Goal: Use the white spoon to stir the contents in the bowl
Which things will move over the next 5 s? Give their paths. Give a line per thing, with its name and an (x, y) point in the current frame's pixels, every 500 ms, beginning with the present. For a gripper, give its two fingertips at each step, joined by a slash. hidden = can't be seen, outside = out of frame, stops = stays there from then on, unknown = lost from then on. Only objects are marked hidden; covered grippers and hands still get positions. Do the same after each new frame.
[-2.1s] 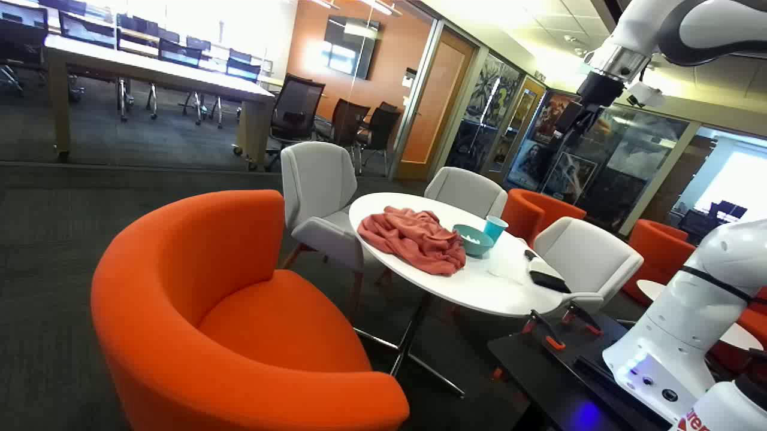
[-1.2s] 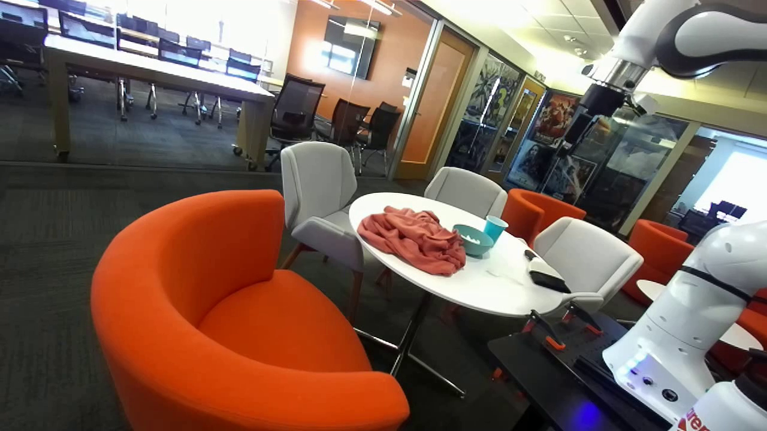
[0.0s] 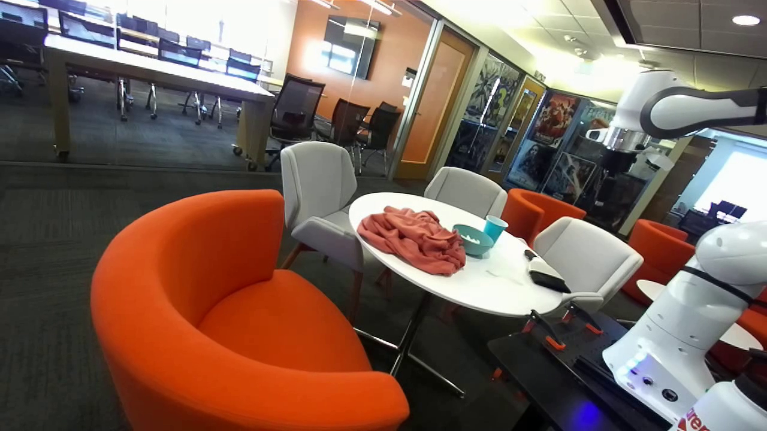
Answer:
gripper: (592, 202)/(593, 212) (584, 214)/(592, 226) (573, 224)/(586, 237) (568, 224)/(578, 239) (555, 237)/(562, 251) (548, 235)/(557, 248) (549, 241)/(558, 254) (547, 245)/(557, 258) (543, 250)/(551, 263) (527, 265)/(535, 276) (517, 269)/(523, 280)

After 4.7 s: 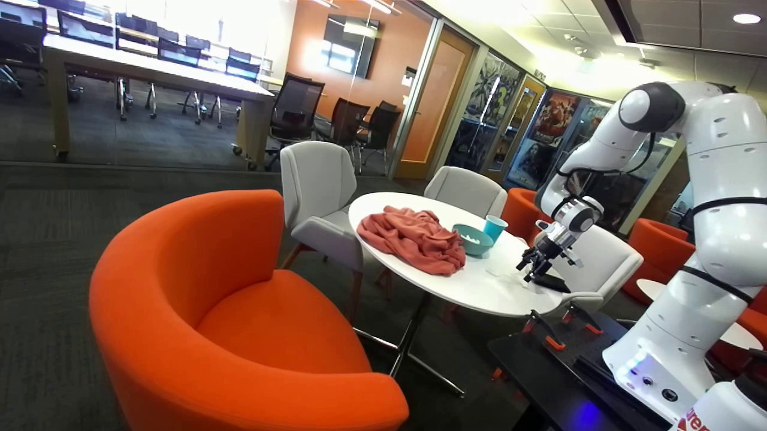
white spoon: (506, 277) (506, 277) (506, 277) (506, 277) (506, 277) (506, 277) (506, 277) (507, 276) (519, 268) (531, 263) (535, 252)
gripper: (519, 270)/(527, 281) (516, 269)/(523, 280) (513, 270)/(518, 282) (513, 271)/(518, 284) (516, 278)/(522, 291) (517, 278)/(523, 290) (517, 280)/(519, 285) (518, 281)/(519, 283) (534, 270)/(535, 272) (549, 260)/(551, 262) (547, 256)/(549, 258)

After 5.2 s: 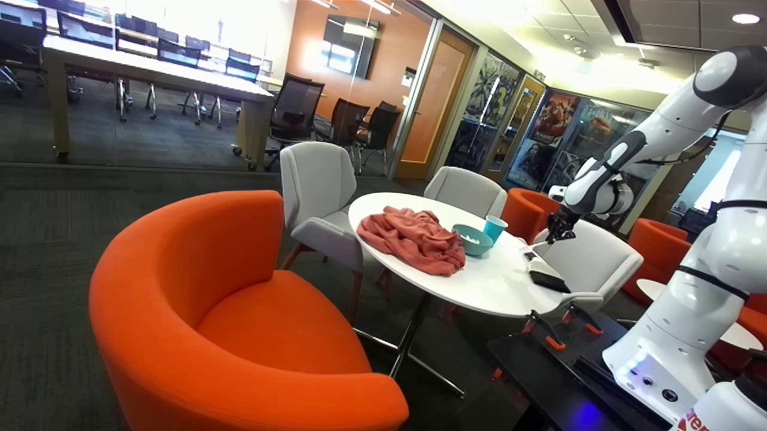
white spoon: (536, 245) (537, 223) (529, 216) (510, 212) (489, 215) (479, 218) (469, 223) (465, 228) (472, 227) (484, 225) (487, 226)
gripper: (548, 242)/(550, 244) (546, 214)/(548, 216) (543, 212)/(545, 214) (514, 198)/(516, 200) (496, 202)/(498, 204) (485, 206)/(487, 208) (475, 209)/(477, 211) (467, 220)/(470, 221) (479, 214)/(481, 216) (493, 214)/(496, 215) (497, 214)/(499, 215)

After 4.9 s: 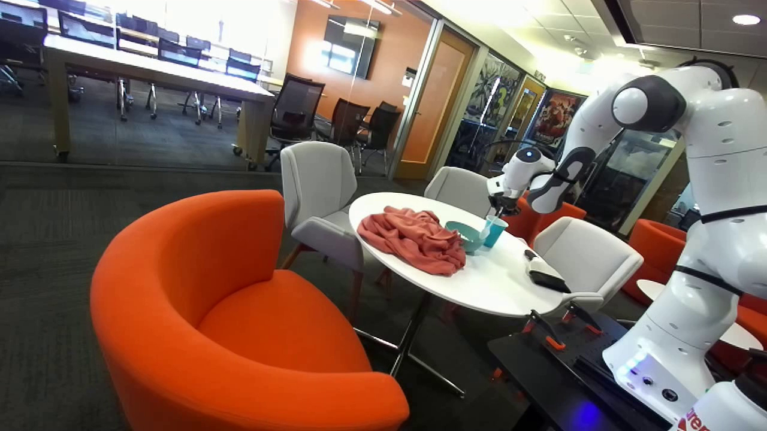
white spoon: (488, 226) (484, 227) (479, 229) (471, 227) (464, 227) (466, 229) (468, 230) (472, 232) (482, 229) stops
gripper: (496, 214)/(499, 215) (492, 214)/(494, 215) (486, 217)/(488, 218) (478, 217)/(480, 218) (471, 217)/(473, 218) (464, 219)/(465, 221) (465, 219)/(467, 221) (479, 224)/(481, 225) (490, 215)/(493, 217) stops

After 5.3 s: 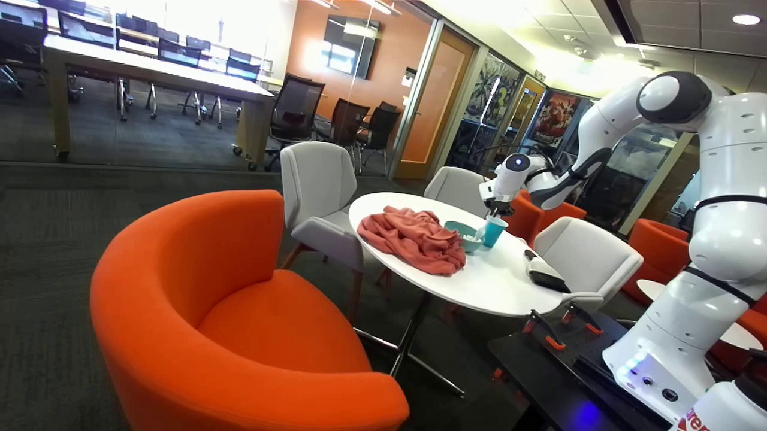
white spoon: (484, 226) (479, 226) (473, 226) (468, 227) (475, 220) (486, 210) (494, 221) (501, 242) (508, 263) stops
gripper: (491, 214)/(493, 215) (487, 215)/(489, 216) (481, 214)/(484, 215) (475, 216)/(477, 218) (476, 214)/(477, 215) (486, 201)/(487, 203) (506, 221)/(507, 223) (521, 247)/(523, 249) (516, 255)/(519, 258) (507, 251)/(517, 265) (502, 247)/(516, 266)

